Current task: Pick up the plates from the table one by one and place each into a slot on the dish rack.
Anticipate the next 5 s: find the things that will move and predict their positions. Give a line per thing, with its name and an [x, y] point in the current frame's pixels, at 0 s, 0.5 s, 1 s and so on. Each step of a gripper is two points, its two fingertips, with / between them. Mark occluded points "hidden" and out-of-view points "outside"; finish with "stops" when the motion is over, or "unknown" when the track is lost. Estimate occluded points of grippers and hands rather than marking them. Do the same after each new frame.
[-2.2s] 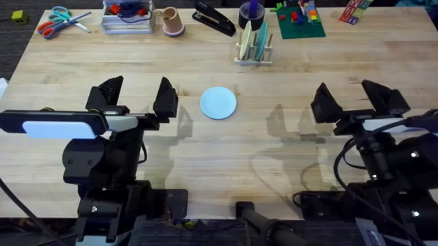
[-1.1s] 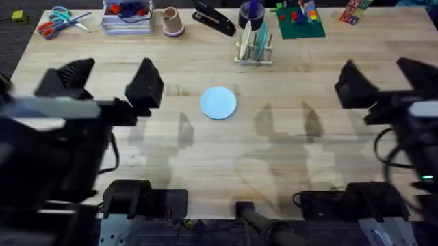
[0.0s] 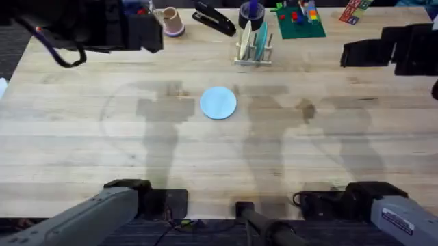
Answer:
robot's left gripper: [110, 47]/[150, 45] [151, 50]/[151, 50] [178, 56]/[178, 56] [196, 81]/[196, 81] [205, 90]/[205, 90] [207, 98]/[207, 98] stops
robot's right gripper: [348, 59]/[395, 59] [348, 59]/[395, 59] [348, 59]/[395, 59] [348, 60]/[395, 59] [348, 60]/[395, 60] [348, 60]/[395, 60] [348, 60]/[395, 59] [350, 60]/[398, 58] [319, 64]/[358, 62] [273, 74]/[302, 78] [263, 70]/[290, 73]

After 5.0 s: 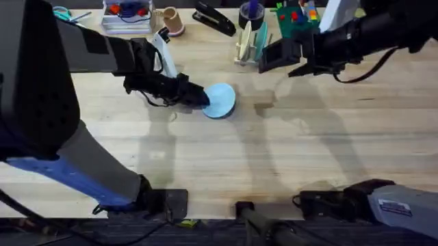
light blue plate: [218, 100] [218, 100] [218, 100] [217, 99] [217, 97] [232, 84] [258, 65] [288, 46] [304, 40] [295, 30] [281, 17]
robot's left gripper: [207, 101]/[207, 101] [207, 100]/[207, 100] [207, 101]/[207, 101] [208, 100]/[208, 100] [207, 99]/[207, 99] [200, 92]/[200, 92] [178, 69]/[178, 69] [158, 57]/[177, 57] [152, 57]/[184, 57] stops
robot's right gripper: [263, 70]/[290, 73] [239, 77]/[264, 79] [218, 89]/[242, 92] [217, 98]/[232, 101] [223, 98]/[223, 98] [234, 79]/[234, 79] [263, 67]/[263, 67] [300, 45]/[300, 45] [312, 43]/[312, 43] [310, 15]/[310, 15] [291, 10]/[291, 10]

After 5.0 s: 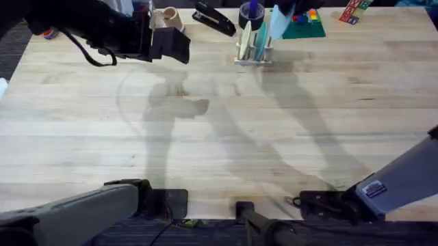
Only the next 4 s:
light blue plate: [281, 17] [273, 25] [265, 33] [258, 40] stops
robot's right gripper: [291, 10]/[291, 10] [277, 9]/[277, 9] [270, 18]/[270, 18] [265, 27]/[265, 27] [263, 32]/[263, 32] [261, 36]/[261, 36] [259, 36]/[263, 36] [261, 26]/[267, 26] [263, 4]/[296, 4]

